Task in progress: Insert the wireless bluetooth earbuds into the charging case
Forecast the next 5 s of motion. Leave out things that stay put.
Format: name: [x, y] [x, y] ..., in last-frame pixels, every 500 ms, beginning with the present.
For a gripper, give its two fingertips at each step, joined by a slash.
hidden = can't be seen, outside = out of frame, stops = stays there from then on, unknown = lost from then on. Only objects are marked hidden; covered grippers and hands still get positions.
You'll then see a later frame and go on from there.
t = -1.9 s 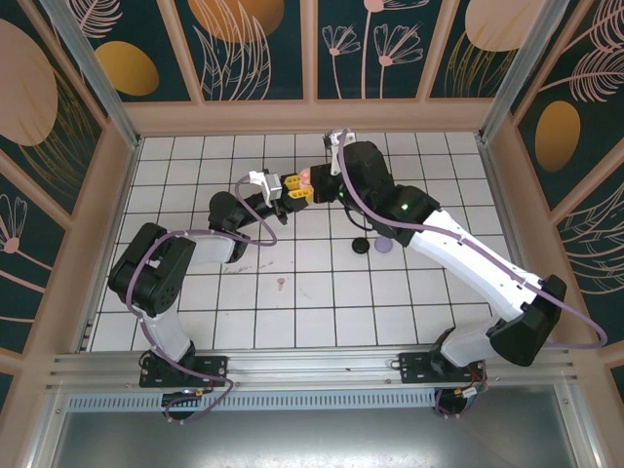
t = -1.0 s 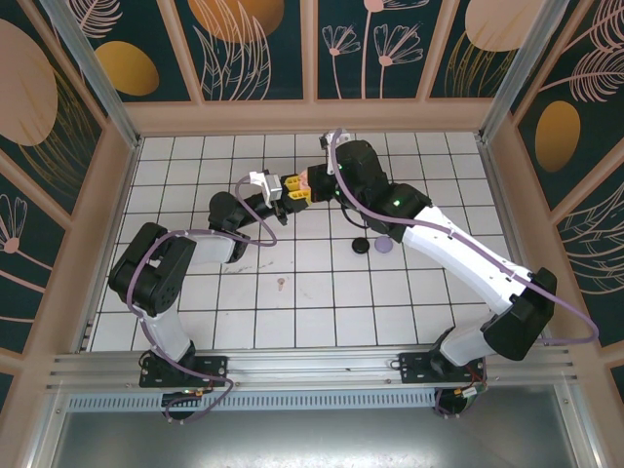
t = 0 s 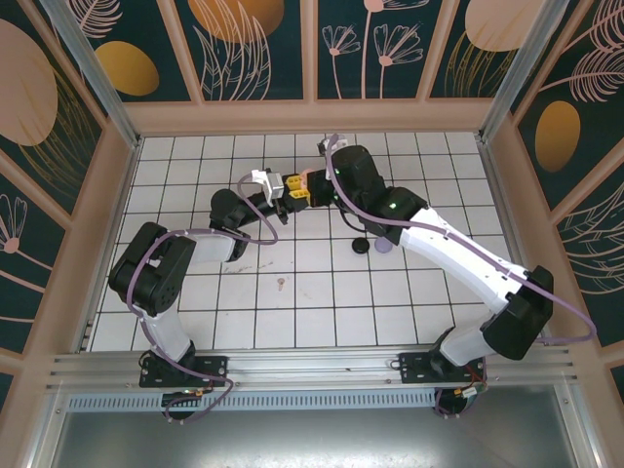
pink charging case: [307, 179] [307, 178] [295, 172] [266, 160] [233, 161] [219, 167] [211, 168] stops
pink earbud: [304, 178] hidden [292, 172] [262, 160] [229, 161] [215, 167] [207, 169] stops
robot's left gripper: [314, 182]/[316, 189] [313, 181]/[315, 187] [309, 176]/[312, 182] [277, 163]/[282, 167] [238, 162]/[244, 164] [223, 168]/[229, 169] stops
robot's right gripper: [311, 177]/[313, 177] [301, 177]/[320, 173] [320, 160]/[345, 159] [310, 223]/[332, 224] [281, 267]/[300, 269] [275, 275]/[290, 277] [275, 277]/[288, 278] [275, 279]/[288, 280] [278, 280]/[288, 280] [280, 280]/[286, 280] [295, 277]/[300, 278]

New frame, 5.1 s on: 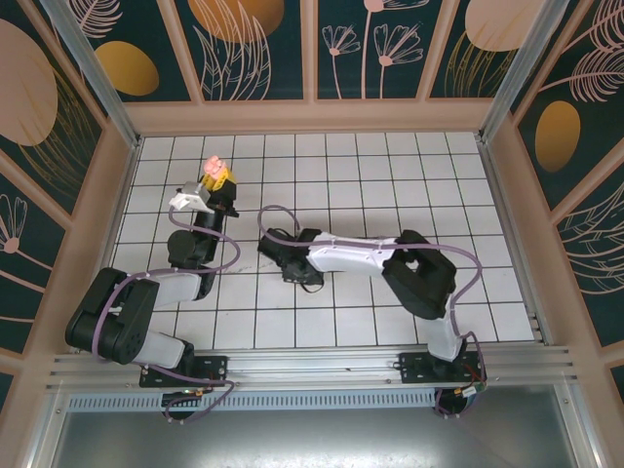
pink charging case: [215, 167] [230, 169] [256, 182] [285, 193] [304, 191] [309, 190] hidden hidden hidden hidden hidden
pink earbud: [211, 168] [226, 169] [252, 182] [282, 191] [301, 189] [305, 188] hidden hidden hidden hidden hidden
robot's left gripper: [219, 168]/[226, 169] [233, 168]/[239, 170] [258, 184]/[262, 187] [292, 199]/[295, 204] [310, 192]/[312, 198] [314, 191]/[316, 198] stops
robot's right gripper: [301, 273]/[307, 274] [328, 244]/[334, 245] [338, 207]/[343, 209] [328, 178]/[334, 178] [315, 168]/[321, 167] [310, 174]/[316, 172] [309, 178]/[315, 176] [307, 181]/[312, 179] stops

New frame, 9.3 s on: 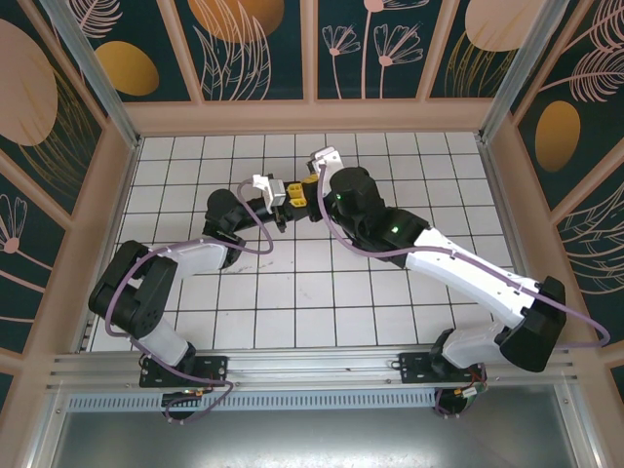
robot's left gripper: [315, 191]/[317, 198] [314, 187]/[316, 194] [314, 185]/[317, 192] [315, 184]/[317, 191] [315, 183]/[318, 189] [316, 180]/[319, 187] [316, 180]/[319, 186] [317, 181]/[320, 187] [317, 180]/[320, 187] [319, 183]/[321, 189] [321, 178]/[324, 184]
robot's right gripper: [307, 183]/[309, 182] [299, 179]/[310, 174] [292, 177]/[313, 168] [293, 173]/[317, 165] [308, 156]/[332, 152] [304, 166]/[306, 166] [301, 172]/[302, 172] [307, 176]/[308, 176] [310, 176]/[312, 175] [320, 145]/[321, 145] [332, 171]/[332, 171]

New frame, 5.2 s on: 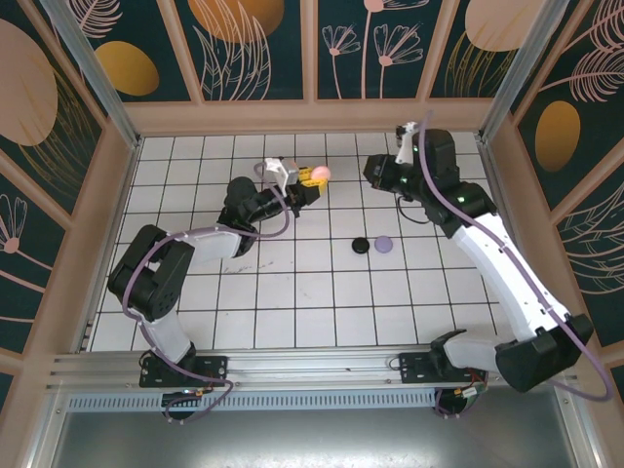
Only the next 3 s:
pink charging case: [321, 175] [312, 221] [319, 232] stops
robot's left gripper: [322, 175]/[325, 180] [312, 225]/[316, 225] [308, 231]/[323, 227] [234, 183]/[265, 182] [175, 214]/[211, 212] [168, 214]/[203, 211] [170, 212]/[204, 208]
robot's right gripper: [365, 165]/[370, 166] [373, 196]/[384, 199] [375, 186]/[397, 194] [414, 172]/[448, 188] [443, 205]/[476, 219] [424, 216]/[456, 222] [423, 211]/[456, 217]

